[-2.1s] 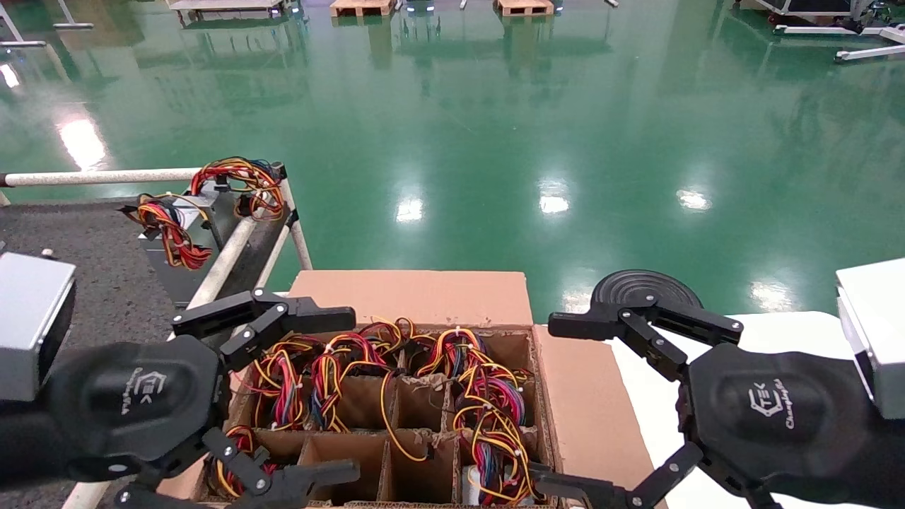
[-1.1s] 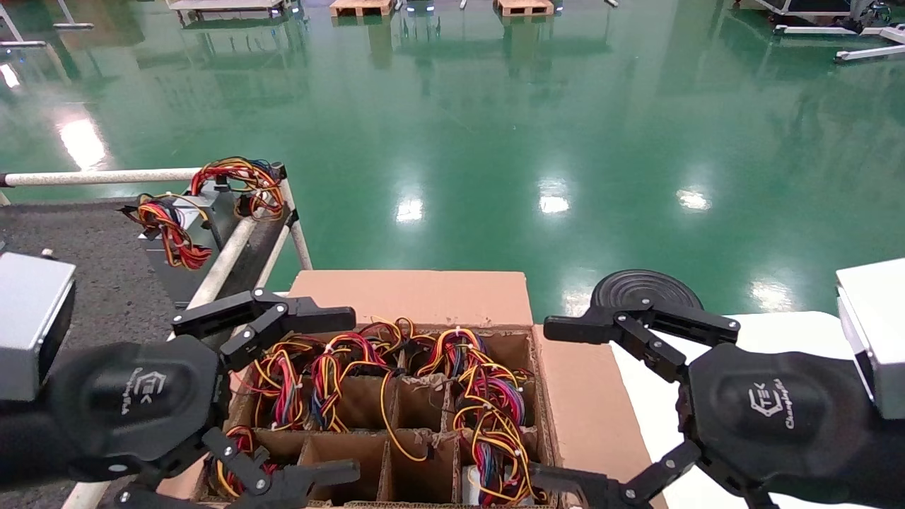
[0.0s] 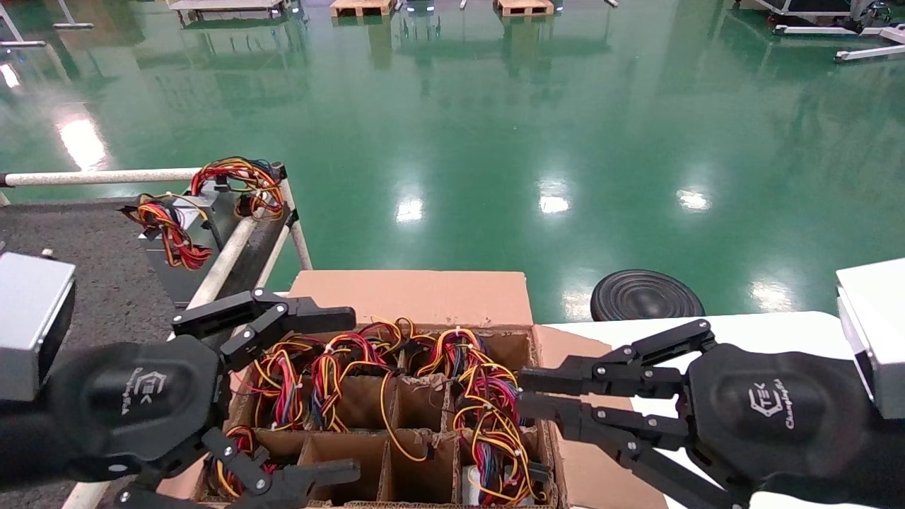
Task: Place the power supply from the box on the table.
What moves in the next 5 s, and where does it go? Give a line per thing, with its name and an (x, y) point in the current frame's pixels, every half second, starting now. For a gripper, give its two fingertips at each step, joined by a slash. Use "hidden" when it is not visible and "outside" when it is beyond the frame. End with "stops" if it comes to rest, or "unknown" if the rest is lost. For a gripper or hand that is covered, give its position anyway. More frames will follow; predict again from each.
robot's left gripper: (359, 463)/(356, 342) (358, 452)/(353, 339) (330, 421)/(320, 335) (293, 411)/(279, 349) (292, 415)/(278, 360) (305, 410)/(290, 355) (314, 410)/(300, 356) (322, 415)/(308, 361) (330, 421)/(316, 368) (337, 428)/(323, 375) (342, 431)/(327, 379)
robot's right gripper: (626, 454)/(626, 402) (622, 433)/(622, 420) stops

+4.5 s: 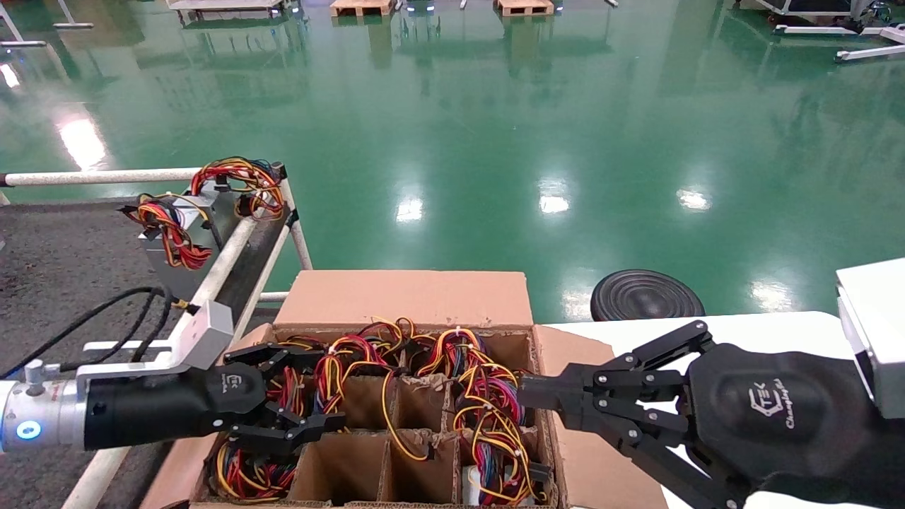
grey power supply with colored cables: (351, 410) (351, 410) (351, 410) (353, 410) (356, 410) (359, 413) (359, 410) (354, 393) (350, 337) (306, 293) (236, 258)
robot's left gripper: (337, 428)/(323, 375) (342, 431)/(327, 379) (344, 430)/(328, 379) (347, 426)/(331, 379) (347, 430)/(336, 395) (345, 429)/(340, 413) (344, 409)/(341, 399) (337, 341)/(335, 332) (337, 235)/(335, 224) (323, 138)/(321, 124) (244, 68)/(240, 53)

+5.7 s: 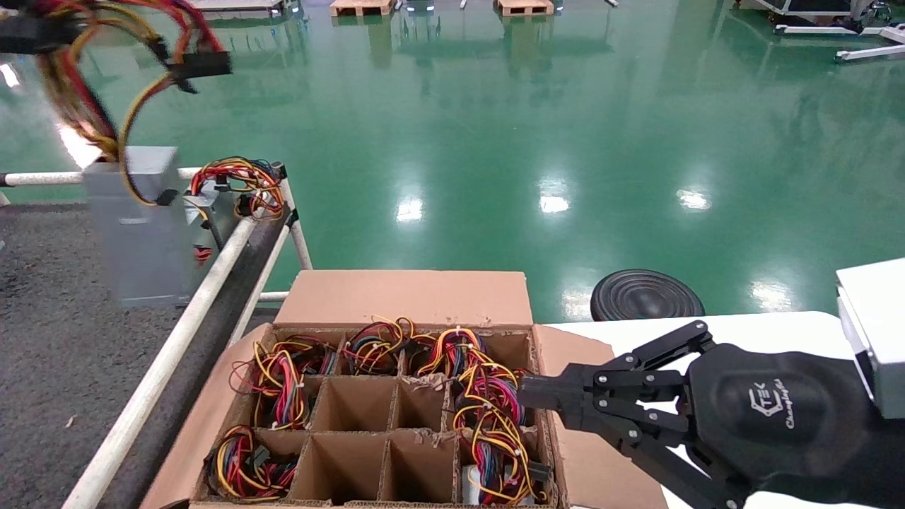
grey power supply with colored cables: (139, 209) (93, 214) (34, 235) (8, 281) (26, 317) (24, 348) (20, 369) (18, 389) (15, 409) (14, 447) (14, 460)
robot's left gripper: (83, 38)/(77, 23) outside outside outside outside outside outside outside outside outside outside

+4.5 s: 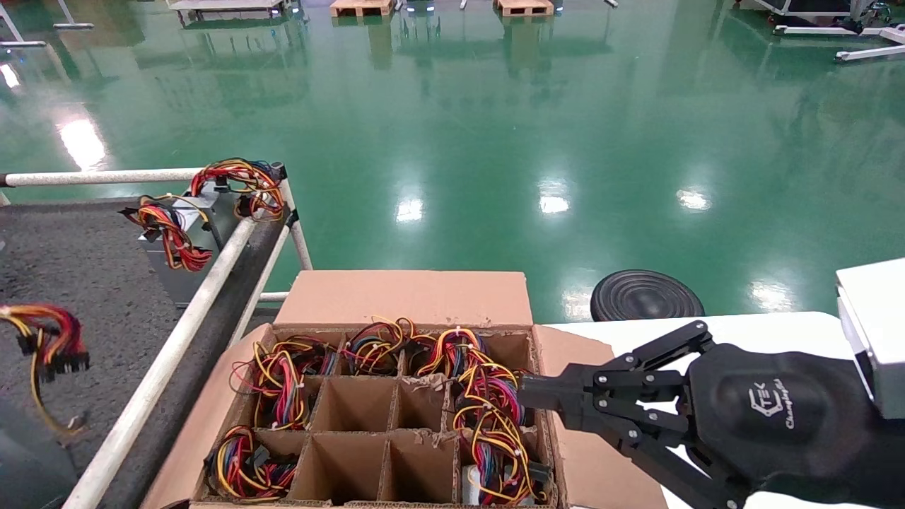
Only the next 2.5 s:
grey power supply with colored cables: (14, 447) (14, 460) (17, 467) (46, 435) (75, 403) (105, 370)

